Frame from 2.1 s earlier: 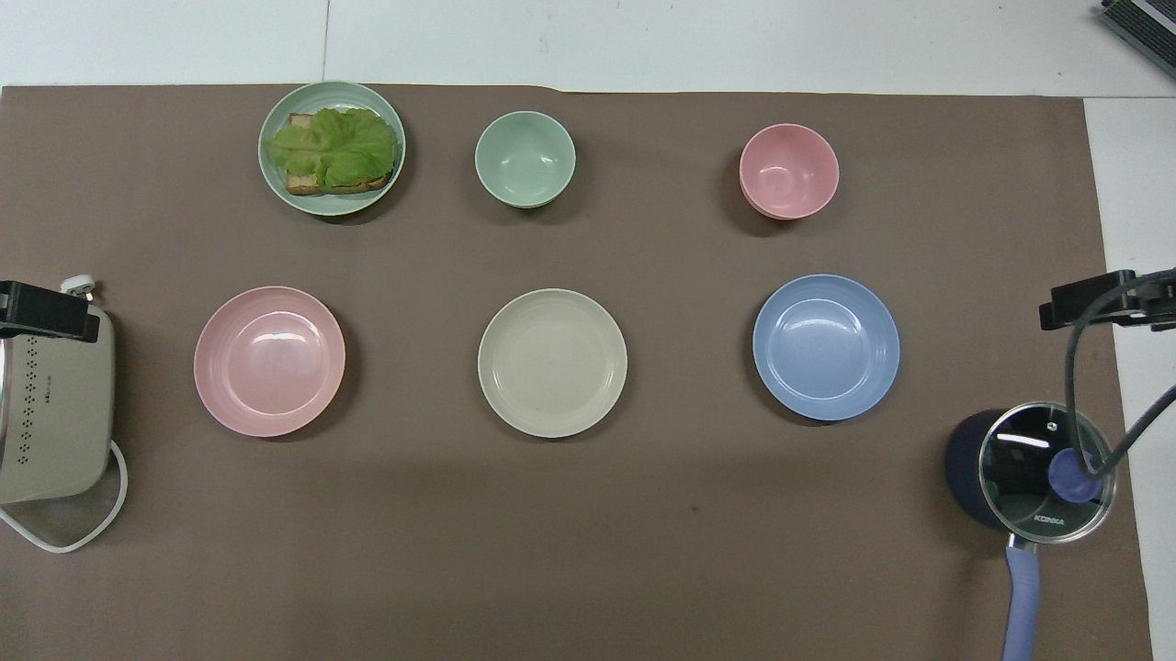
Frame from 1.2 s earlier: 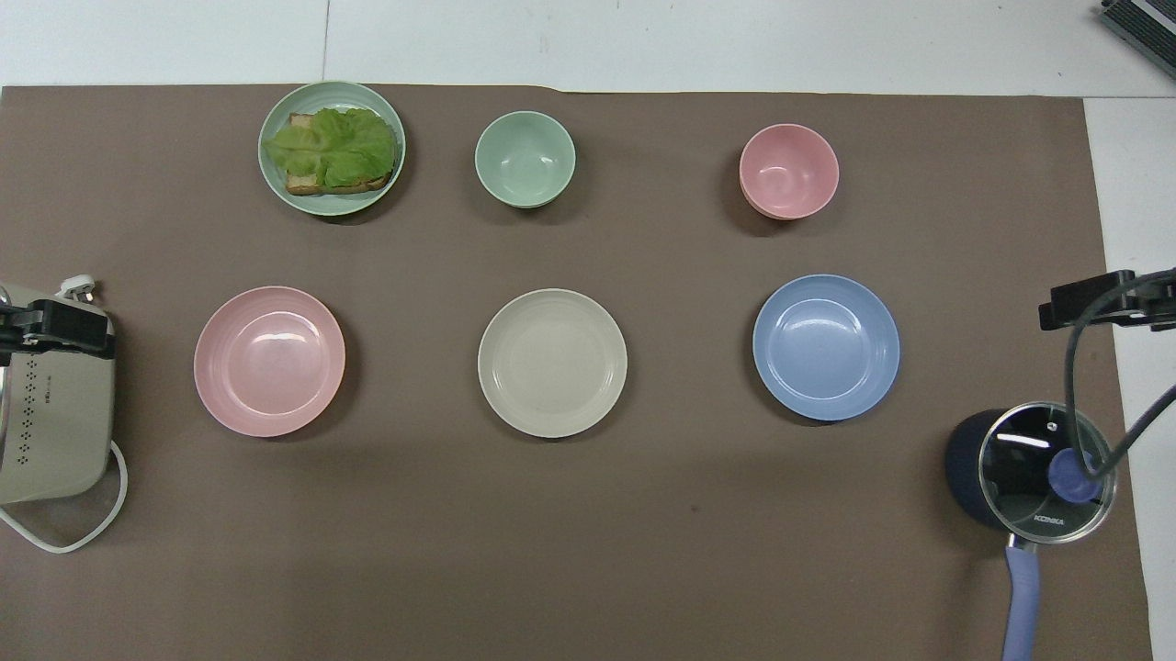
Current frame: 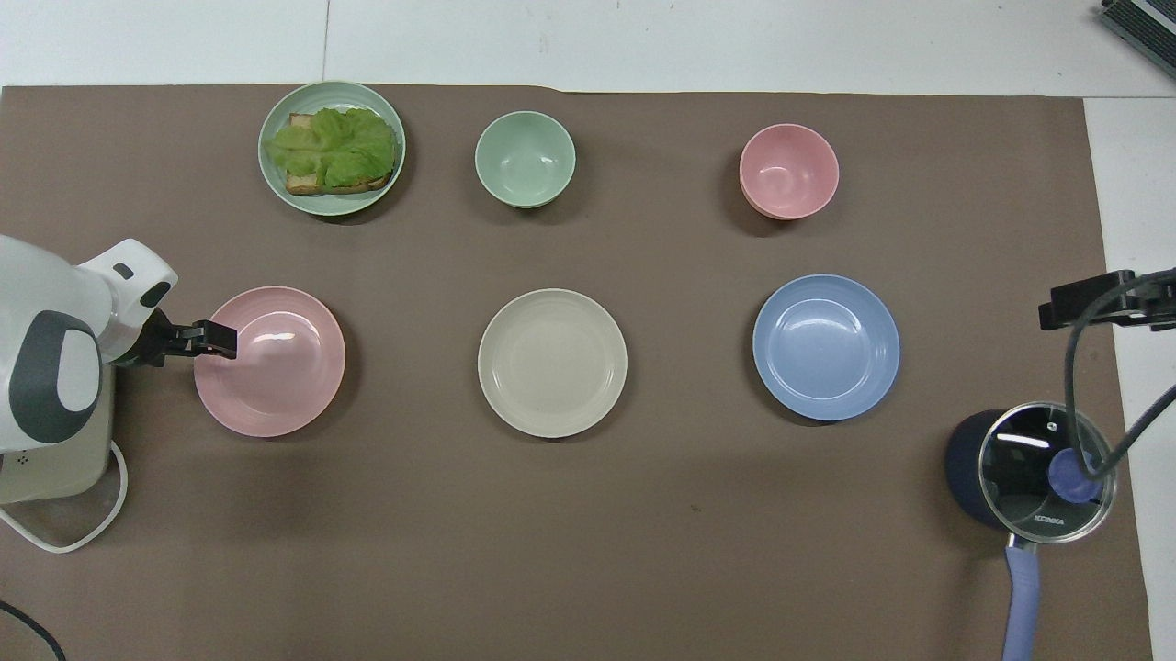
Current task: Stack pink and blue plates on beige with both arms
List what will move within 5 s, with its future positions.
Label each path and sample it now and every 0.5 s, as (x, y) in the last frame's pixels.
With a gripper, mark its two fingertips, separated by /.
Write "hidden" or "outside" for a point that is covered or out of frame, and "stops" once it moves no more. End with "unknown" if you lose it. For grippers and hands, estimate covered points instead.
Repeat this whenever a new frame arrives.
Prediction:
pink plate: (270, 360) (270, 360) (277, 362) (307, 355) (391, 329) (491, 331) (544, 353) (546, 355) stops
robot's left gripper: (228, 348)/(161, 356) (224, 364)/(185, 369) (206, 369)/(201, 369) (201, 358)/(197, 359) (316, 343)/(313, 345) (417, 350)/(413, 351) (476, 374)/(473, 375) (477, 373)/(474, 374) (490, 370)/(470, 377) (502, 345)/(440, 366) (385, 286)/(312, 305)
robot's right gripper: (1152, 318)/(1049, 317) (1152, 318)/(1049, 317) (1152, 318)/(1049, 317) (1152, 318)/(1049, 317) (1152, 318)/(1049, 317) (1152, 318)/(1049, 317) (1152, 318)/(1049, 317) (1152, 318)/(1049, 317) (1153, 320)/(1050, 319) (1144, 324)/(1043, 323) (1140, 344)/(1039, 340)

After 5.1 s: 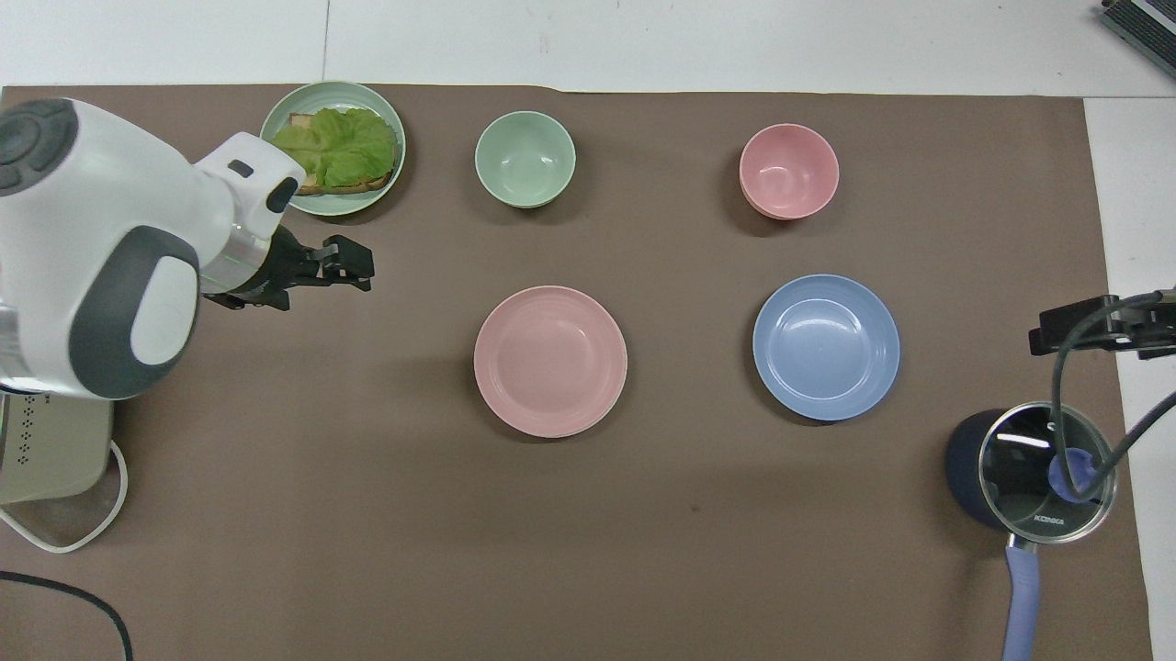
blue plate: (827, 347) (827, 347) (827, 347) (827, 347) (827, 347) (826, 347) (822, 344) (814, 319) (824, 303) (757, 306) (648, 318)
robot's left gripper: (357, 278)/(283, 297) (230, 270)/(144, 281) (154, 291)/(57, 298) (146, 291)/(47, 298) stops
robot's right gripper: (1139, 347)/(1038, 343) (1125, 335)/(1027, 331) (1024, 321)/(942, 323) (953, 313)/(884, 315) (921, 315)/(859, 319) (909, 315)/(851, 319) (883, 318)/(869, 319) (882, 305)/(879, 305) (913, 290)/(910, 290) (841, 297)/(838, 298) (722, 314)/(719, 313)

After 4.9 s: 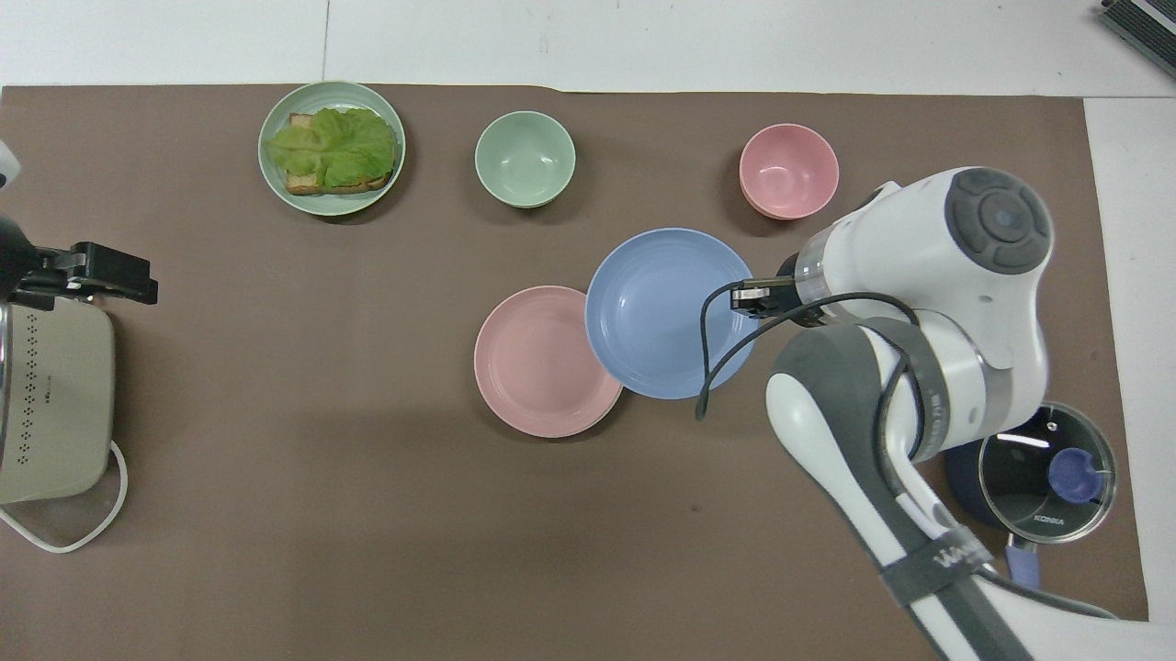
blue plate: (673, 312) (576, 334) (550, 352) stops
robot's right gripper: (755, 309)/(752, 309) (657, 330)/(654, 330) (627, 345)/(624, 345) (626, 345)/(623, 345) (626, 347)/(620, 348) (650, 330)/(610, 330) (755, 287)/(691, 282) (849, 282)/(775, 276) (977, 283)/(896, 274) (1068, 298)/(973, 287) (1126, 312)/(1024, 301)

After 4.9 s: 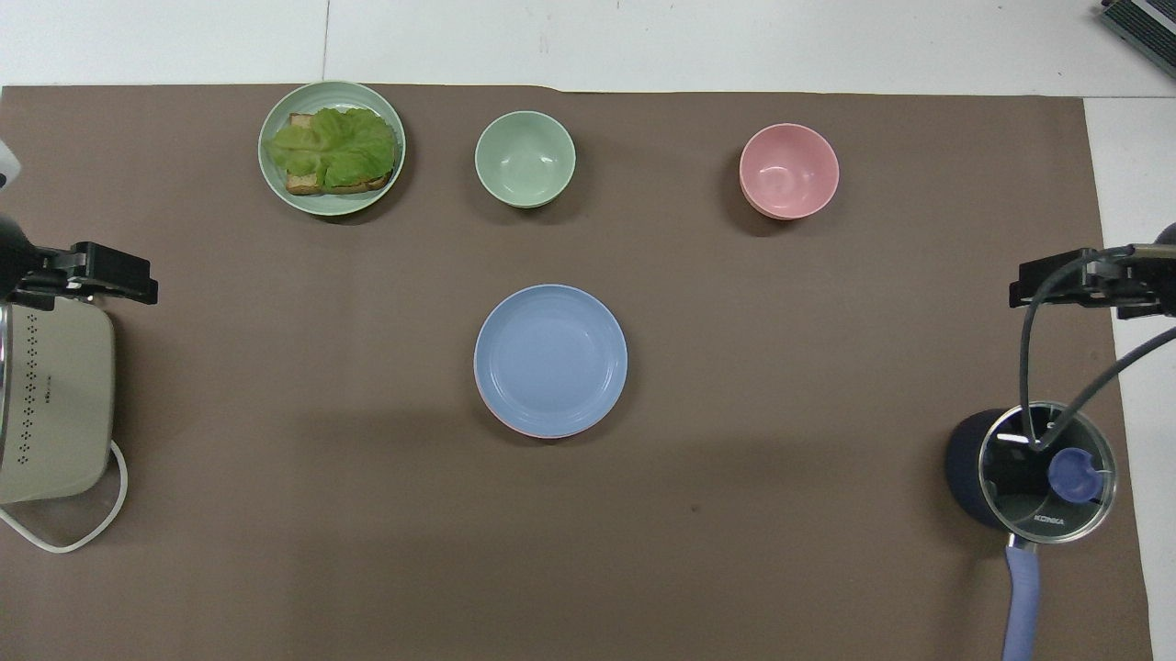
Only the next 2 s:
robot's right gripper: (1119, 306)/(1018, 296) (1149, 328)/(1045, 324) (1158, 339)/(1053, 337) stops

